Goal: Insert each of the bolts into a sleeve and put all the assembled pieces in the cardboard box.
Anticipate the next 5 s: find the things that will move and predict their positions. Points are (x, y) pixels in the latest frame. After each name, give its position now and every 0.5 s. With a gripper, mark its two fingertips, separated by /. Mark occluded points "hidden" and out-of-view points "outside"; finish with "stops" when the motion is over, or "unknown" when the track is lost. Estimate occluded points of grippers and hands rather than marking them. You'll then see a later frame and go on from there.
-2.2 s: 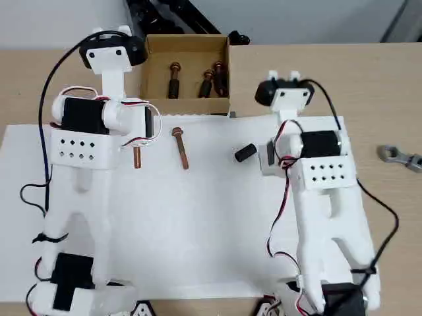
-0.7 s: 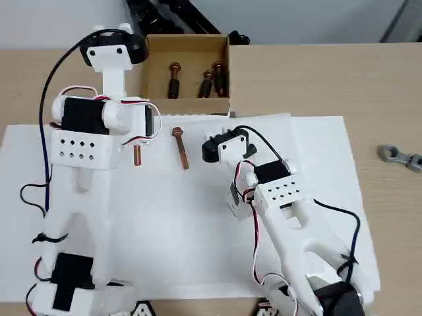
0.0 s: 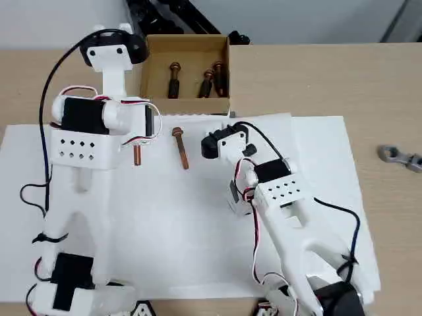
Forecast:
copper bolt: (136, 140) (136, 140) (136, 140) (136, 140) (136, 140) (136, 140) (136, 140) (134, 135) (134, 117) (150, 105) (160, 122)
black sleeve: hidden (243, 206) (243, 206) (243, 207) hidden hidden hidden hidden (267, 165) (230, 161) (215, 160)
left gripper: (133, 138)/(140, 138) (133, 138)/(140, 138) (133, 138)/(140, 138) (133, 138)/(140, 138) (133, 138)/(140, 138) (133, 138)/(140, 138) (133, 138)/(140, 138) (130, 133)/(138, 133) (130, 112)/(138, 112) (145, 98)/(154, 98) (152, 117)/(164, 116)
right gripper: (240, 204)/(250, 199) (237, 203)/(249, 202) (235, 204)/(251, 203) (233, 206)/(252, 203) (234, 207)/(253, 205) (235, 207)/(251, 204) (245, 200)/(257, 197) (267, 180)/(281, 177) (259, 167)/(276, 162) (222, 164)/(238, 157) (207, 164)/(223, 155)

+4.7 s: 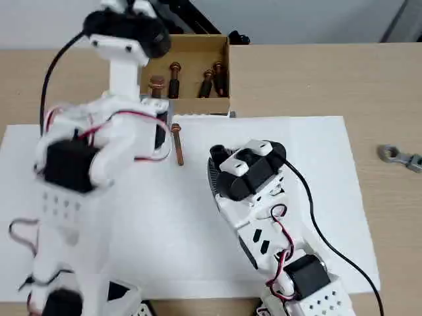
copper bolt: (158, 104) (161, 134) (167, 133) (174, 134) (180, 137) (183, 140) (187, 143) (188, 144) (191, 146) (197, 152) (204, 170)
black sleeve: (220, 157) (212, 163) (204, 168) (202, 172) (206, 175) (205, 178) (203, 180) (205, 179) stops
left gripper: (152, 97)/(162, 97) (152, 130)/(166, 128) (156, 128)/(172, 124) (162, 127)/(179, 123) (168, 130)/(185, 126) (171, 133)/(188, 129) (175, 136)/(192, 132) (177, 137)/(194, 134) (180, 139)/(197, 136) (185, 143)/(204, 142) (188, 151)/(221, 159)
right gripper: (212, 161)/(228, 152) (204, 166)/(220, 157) (195, 171)/(212, 160) (193, 175)/(210, 162) (197, 177)/(214, 165) (195, 180)/(212, 167) (193, 183)/(210, 169) (195, 182)/(212, 168) stops

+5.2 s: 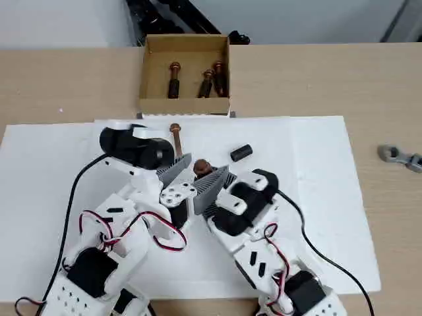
copper bolt: (206, 176) (218, 171) hidden hidden (218, 72) (213, 74) hidden (209, 85) stops
black sleeve: (208, 179) (218, 174) hidden hidden (220, 69) hidden hidden (209, 90) stops
assembled bolt with black sleeve: (206, 85) (206, 85) (206, 85) (206, 85) (205, 85) (201, 85) (186, 86) stops
left gripper: (190, 154)/(228, 165) (165, 165)/(183, 169) (98, 165)/(105, 166) (92, 169)/(100, 169) (87, 172)/(95, 172) (87, 172)/(95, 172) (86, 174)/(99, 173) (89, 161)/(117, 160) (124, 141)/(150, 141) (154, 134)/(175, 136) (168, 134)/(185, 137)
right gripper: (198, 182)/(214, 168) (210, 175)/(226, 165) (240, 143)/(253, 138) (225, 104)/(238, 100) (212, 74)/(224, 71) (206, 81)/(219, 77) (199, 85)/(219, 80) (221, 88)/(242, 84) (246, 121)/(267, 119) (256, 147)/(277, 145) (259, 155)/(280, 154)

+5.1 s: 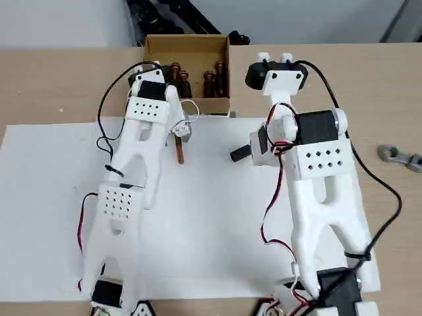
copper bolt: (178, 143) (178, 148) (179, 154) (142, 168) (112, 179) (110, 181) stops
black sleeve: (241, 153) (239, 152) (236, 151) hidden hidden (236, 151) (236, 152) (236, 153) (236, 154) (234, 146) (239, 123)
left gripper: (171, 134)/(187, 137) (173, 142)/(185, 144) (175, 149)/(183, 150) (138, 164)/(146, 165) (109, 177)/(116, 177) (107, 178)/(114, 178) stops
right gripper: (260, 157)/(280, 155) (259, 159)/(280, 159) (258, 161)/(279, 163) (242, 159)/(262, 163) (228, 153)/(247, 160) (226, 143)/(245, 151) (226, 149)/(243, 157) (229, 150)/(242, 156) (230, 152)/(241, 157) (229, 144)/(240, 148) (234, 126)/(247, 124)

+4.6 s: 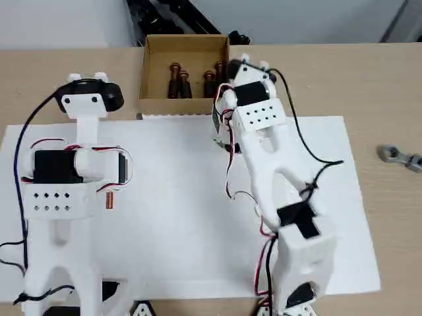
copper bolt: (110, 184) (110, 181) (110, 167) (108, 144) (110, 107) (132, 105) (156, 125) (173, 144) (179, 146) (185, 144) (192, 140)
black sleeve: (234, 144) (241, 117) hidden hidden (224, 147) (210, 158) (200, 174) (200, 174) (202, 172) stops
left gripper: (107, 181)/(114, 181) (106, 179)/(114, 179) (106, 163)/(114, 163) (103, 137)/(112, 136) (104, 100)/(116, 98) (124, 102)/(139, 101) (148, 120)/(162, 118) (165, 139)/(181, 138) (169, 140)/(187, 138) (176, 137)/(193, 135) (182, 133)/(199, 132)
right gripper: (229, 142)/(240, 145) (235, 122)/(248, 119) (245, 142)/(259, 137) (246, 162)/(261, 155) (217, 153)/(233, 143) (201, 163)/(218, 153) (192, 179)/(208, 168) (191, 179)/(208, 168) (194, 177)/(210, 166) stops

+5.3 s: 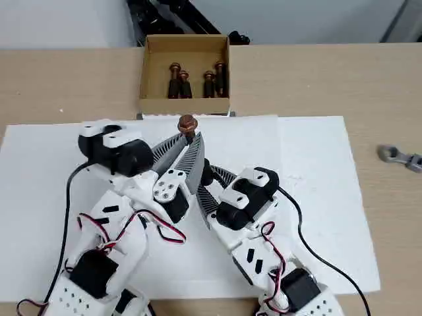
copper bolt: (194, 140) (196, 141) (198, 148) (203, 164) (207, 174) (207, 169) hidden (202, 72) (197, 72) hidden hidden
black sleeve: (205, 172) (205, 172) (205, 172) (205, 173) (206, 173) (206, 171) hidden (202, 73) (197, 72) hidden hidden
left gripper: (184, 134)/(200, 132) (186, 134)/(202, 133) (184, 136)/(204, 136) (177, 137)/(206, 141) (161, 137)/(192, 142) (118, 135)/(128, 134) (99, 156)/(107, 156) (99, 159)/(107, 159) (96, 161)/(104, 161) (91, 163)/(99, 163) (91, 163)/(99, 163)
right gripper: (196, 177)/(212, 166) (196, 177)/(212, 166) (196, 177)/(212, 166) (196, 178)/(213, 166) (197, 177)/(213, 166) (199, 161)/(216, 152) (206, 105)/(219, 99) (196, 77)/(209, 73) (191, 80)/(206, 76) (193, 86)/(213, 81) (200, 87)/(220, 82)

